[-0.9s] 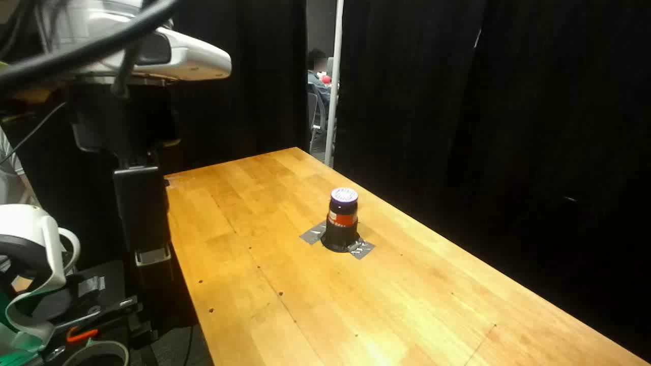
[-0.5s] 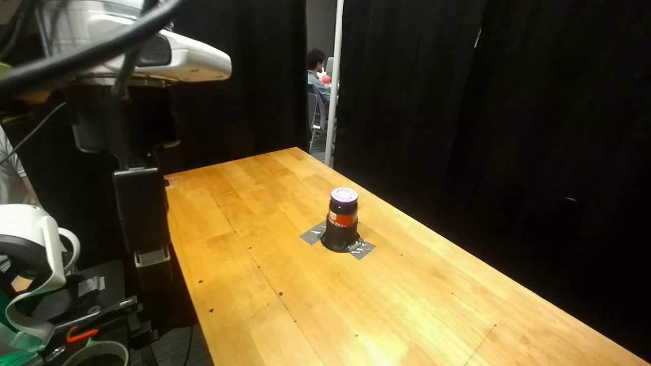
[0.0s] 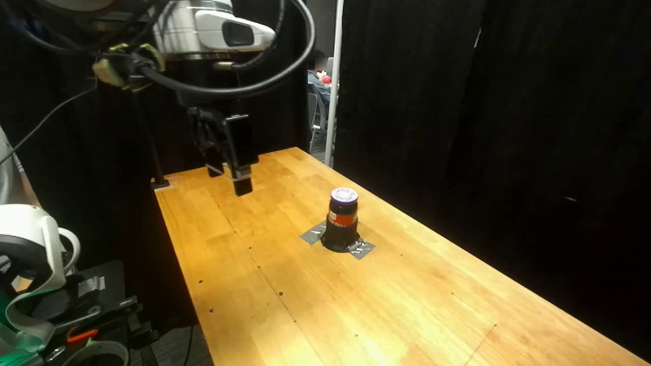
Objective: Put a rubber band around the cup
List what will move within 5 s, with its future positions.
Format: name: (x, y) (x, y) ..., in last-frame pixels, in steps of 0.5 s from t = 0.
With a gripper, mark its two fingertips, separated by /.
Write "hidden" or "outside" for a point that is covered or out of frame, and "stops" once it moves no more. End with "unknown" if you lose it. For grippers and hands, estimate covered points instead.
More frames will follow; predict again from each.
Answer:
thin rubber band: (228, 174) (287, 159) (333, 162) (355, 178) (356, 192) (352, 199) (348, 202) (344, 205) (340, 209) stops
gripper: (244, 193)/(218, 177) (307, 166)/(279, 154) (351, 174)/(323, 164) (373, 190)/(346, 179) (370, 205)/(343, 192) (366, 212)/(341, 197) (355, 216)/(329, 199) (338, 232)/(315, 214) (329, 227)/(321, 221) (324, 226)/(323, 226) (329, 222)/(328, 221)

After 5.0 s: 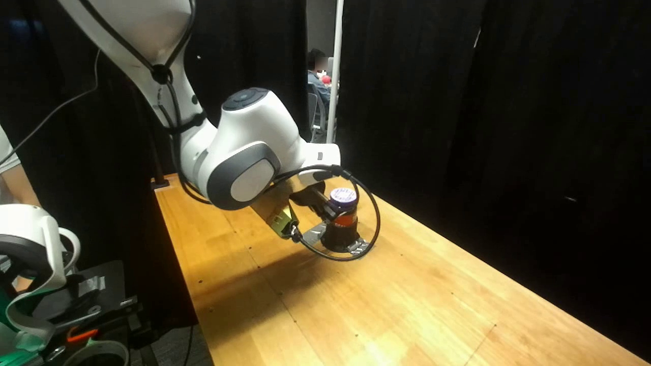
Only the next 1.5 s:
gripper: (329, 222)/(328, 221) (326, 208)/(324, 207) (333, 203)/(331, 201) (331, 194)/(330, 192)

